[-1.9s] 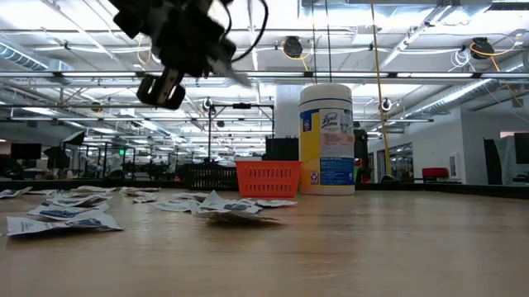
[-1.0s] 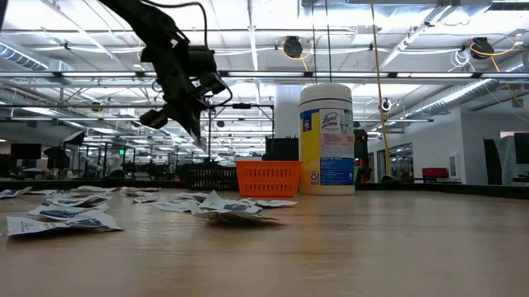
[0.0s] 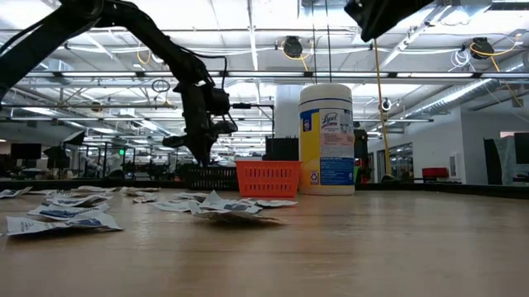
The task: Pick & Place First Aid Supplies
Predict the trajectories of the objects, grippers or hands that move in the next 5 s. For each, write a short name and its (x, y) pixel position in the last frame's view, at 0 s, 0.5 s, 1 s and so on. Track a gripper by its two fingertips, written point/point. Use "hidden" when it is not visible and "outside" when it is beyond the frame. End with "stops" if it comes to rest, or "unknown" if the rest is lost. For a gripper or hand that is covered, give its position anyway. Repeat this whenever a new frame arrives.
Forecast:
robot's left gripper: (205, 170)/(206, 170) (212, 156)/(225, 149) (233, 98)/(242, 86) (228, 55)/(231, 34) (209, 28)/outside (209, 19)/outside (209, 19)/outside (191, 42)/(193, 9) (97, 134)/(114, 119) (130, 144)/(146, 130) (225, 118)/(243, 98)
robot's right gripper: (371, 36)/(365, 40) (360, 32)/(356, 37) (358, 24)/(355, 31) (371, 58)/(368, 64) (396, 87)/(392, 92) (403, 95)/(400, 99) (421, 112)/(417, 116) stops

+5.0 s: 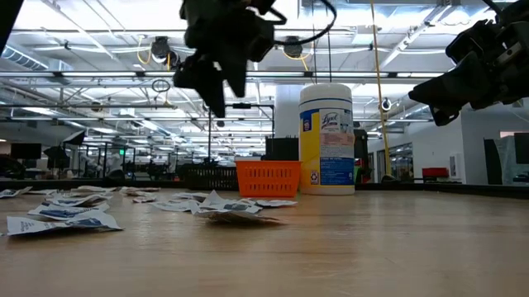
white first aid packet: (269, 203) (269, 203) (269, 200) (269, 198) (247, 153) (215, 128) (170, 132) (159, 142) (190, 154) hidden hidden
robot's left gripper: (225, 118)/(243, 98) (238, 141)/(257, 128) (257, 193)/(277, 192) (267, 205)/(274, 206) (258, 168)/(258, 168) (216, 116)/(216, 116) (165, 134)/(166, 134) (153, 143)/(153, 143) (187, 155)/(187, 155) (202, 159)/(202, 159) (202, 162)/(211, 160)

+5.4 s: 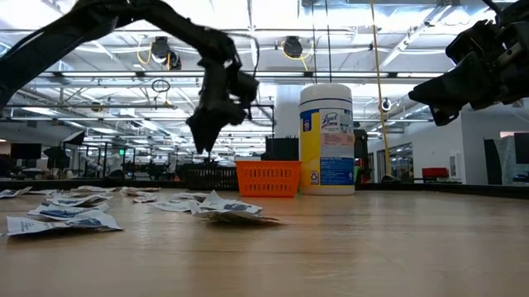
white first aid packet: (178, 205) (178, 205) (178, 205) (178, 205) (178, 205) (178, 204) (179, 195) (180, 186) (184, 138) (187, 115) (174, 129)
Lysol wipes canister: (326, 139) (345, 138) (363, 136) (377, 134) stops
robot's left gripper: (199, 154)/(207, 152) (216, 138)/(220, 134) (215, 131)/(222, 127) (213, 129)/(221, 124) (196, 113)/(201, 100) (187, 128)/(201, 118) (177, 200)/(191, 203) (173, 209)/(176, 211) (182, 140)/(183, 139) (182, 114)/(182, 114) (176, 133)/(177, 132)

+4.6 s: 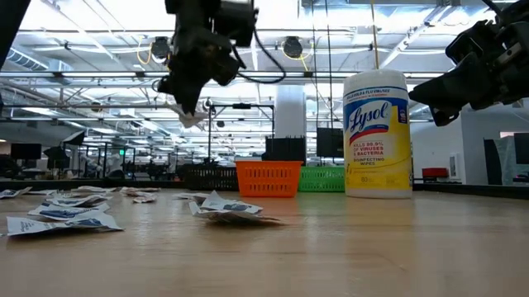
white first aid packet: (188, 115) (171, 132) (189, 148) (203, 161) (204, 164) (205, 165) (205, 165) (205, 165) (205, 165) hidden hidden
robot's left gripper: (186, 119)/(186, 119) (169, 135)/(170, 134) (180, 149)/(181, 149) (203, 163)/(204, 162) (201, 156)/(211, 154) (207, 136)/(215, 133) (210, 120)/(224, 115) (199, 102)/(216, 92) (206, 128)/(229, 115) (213, 193)/(236, 193) (211, 213)/(223, 215)

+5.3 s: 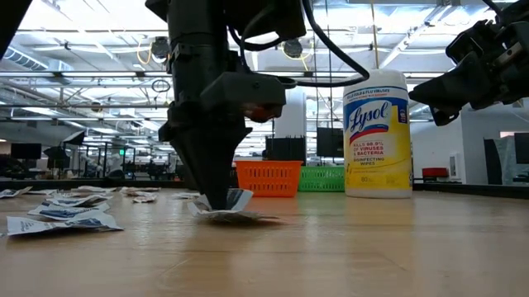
white first aid packet: (224, 201) (209, 123) (200, 93) (192, 118) (179, 134) (193, 146) (206, 158) hidden hidden hidden hidden
robot's left gripper: (216, 213)/(218, 214) (211, 126)/(212, 125) (198, 101)/(200, 99) (188, 124)/(188, 123) (179, 138)/(180, 138) (208, 153)/(209, 153) (206, 158)/(216, 156) (210, 152)/(222, 148) (227, 114)/(236, 106) (233, 82)/(242, 64) (205, 38)/outside

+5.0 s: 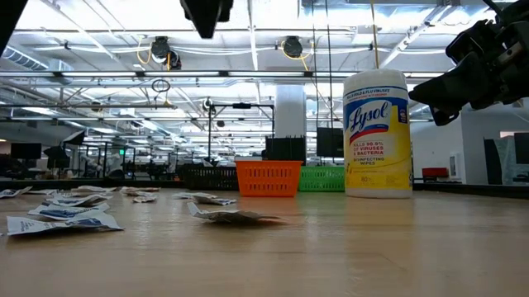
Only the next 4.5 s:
white first aid packet: (234, 215) (234, 215) (234, 215) (233, 207) (246, 186) (252, 93) (260, 79) (241, 110) (224, 131) (212, 143)
robot's left gripper: (207, 40)/outside (201, 73)/(194, 32) (230, 164)/(229, 149) (236, 220)/(234, 233) (234, 197)/(234, 197) (242, 98)/(243, 97) (250, 72)/(250, 71) (238, 116)/(238, 116) (212, 136)/(213, 136) (209, 146)/(209, 146)

